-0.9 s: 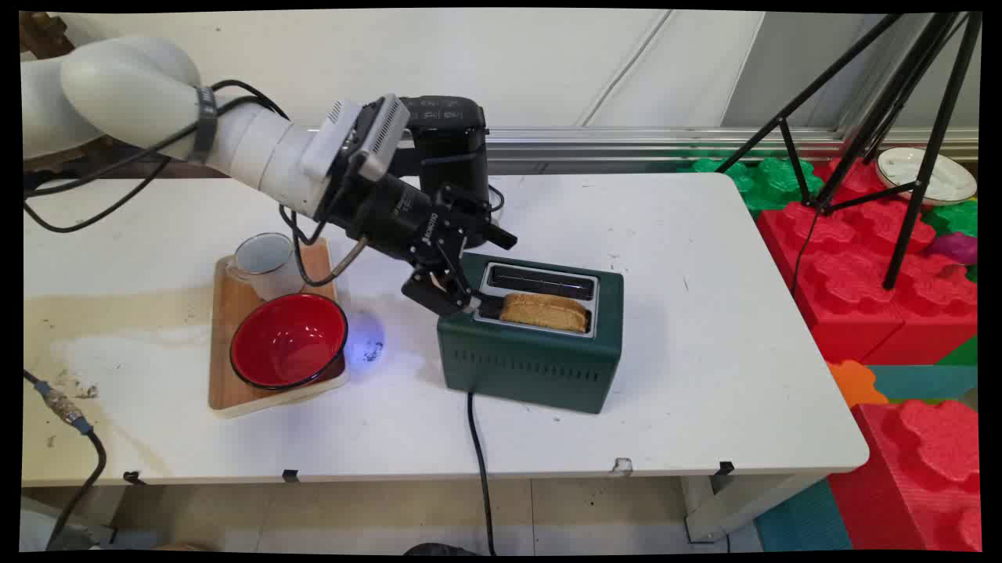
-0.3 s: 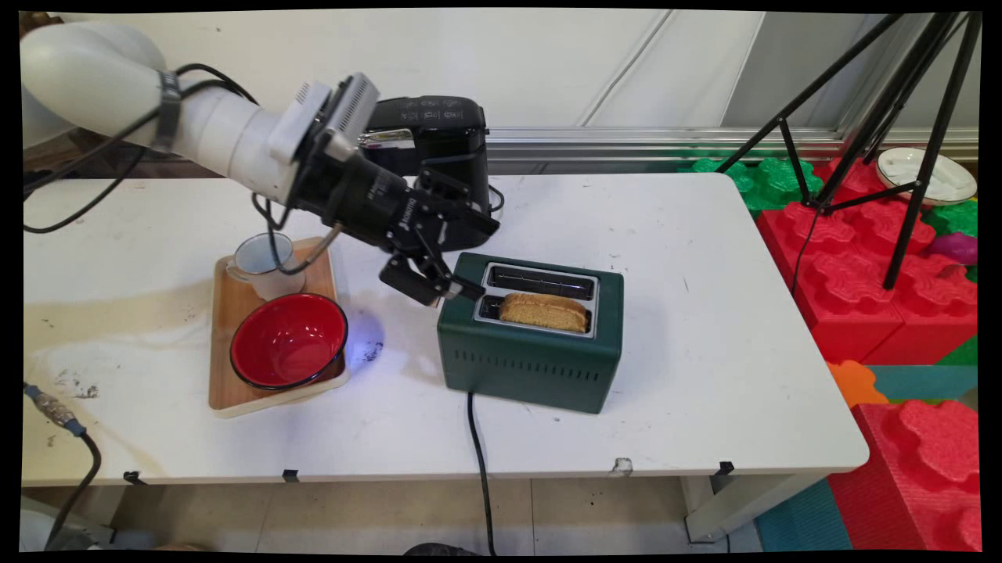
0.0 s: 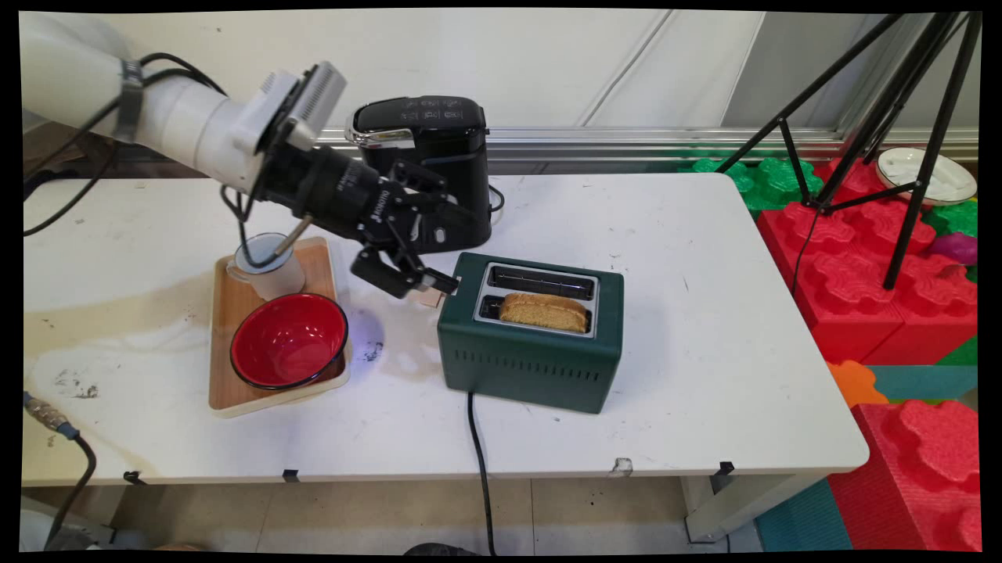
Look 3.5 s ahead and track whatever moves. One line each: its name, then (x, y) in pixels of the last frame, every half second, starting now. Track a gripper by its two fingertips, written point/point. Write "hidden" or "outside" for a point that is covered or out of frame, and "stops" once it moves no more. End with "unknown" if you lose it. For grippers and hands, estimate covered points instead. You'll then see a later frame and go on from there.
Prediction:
black robot gripper: (471, 219)/(456, 288) (439, 224)/(419, 291) (423, 233)/(402, 296) (426, 246)/(411, 289) (429, 260)/(420, 283) (434, 271)/(430, 279) (442, 278)/(437, 286) (443, 288)/(438, 296)

